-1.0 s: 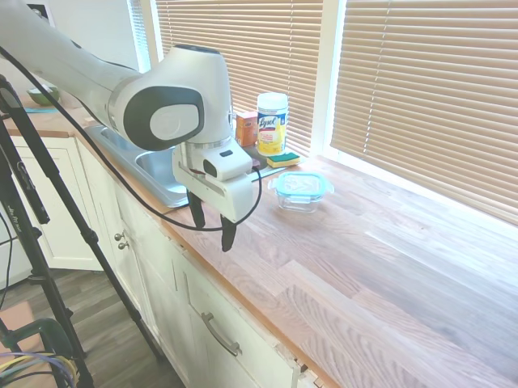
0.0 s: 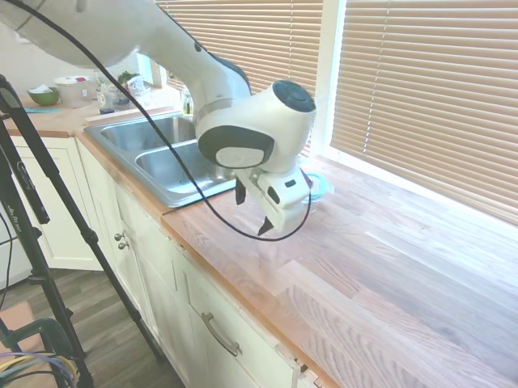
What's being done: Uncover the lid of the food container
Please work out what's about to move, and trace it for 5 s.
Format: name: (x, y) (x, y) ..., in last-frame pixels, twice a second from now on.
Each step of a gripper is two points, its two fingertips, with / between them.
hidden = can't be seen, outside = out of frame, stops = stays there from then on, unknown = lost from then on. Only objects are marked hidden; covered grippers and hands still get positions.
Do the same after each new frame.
clear lid with teal rim: (300, 184) (300, 184) (300, 184) (300, 184) (300, 184) (300, 184) (299, 183) (297, 181) (279, 164) (244, 172) (256, 189)
robot gripper: (239, 205)/(258, 235) (259, 192)/(276, 224) (275, 185)/(289, 217) (284, 186)/(295, 219) (288, 182)/(297, 213) (293, 180)/(300, 210) (294, 184)/(298, 205) (293, 188)/(295, 198) (279, 160)/(282, 165) (255, 146)/(257, 150) (260, 160)/(263, 164)

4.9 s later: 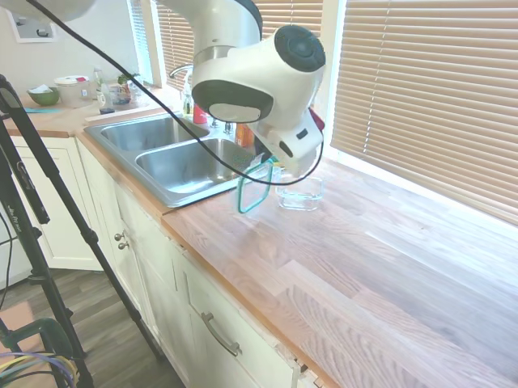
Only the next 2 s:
clear lid with teal rim: (254, 187) (263, 199) (246, 202) (242, 210) (238, 217)
robot gripper: (258, 158)/(261, 162) (264, 168)/(267, 172) (237, 174)/(240, 177) (226, 187)/(229, 191) (216, 199)/(220, 203)

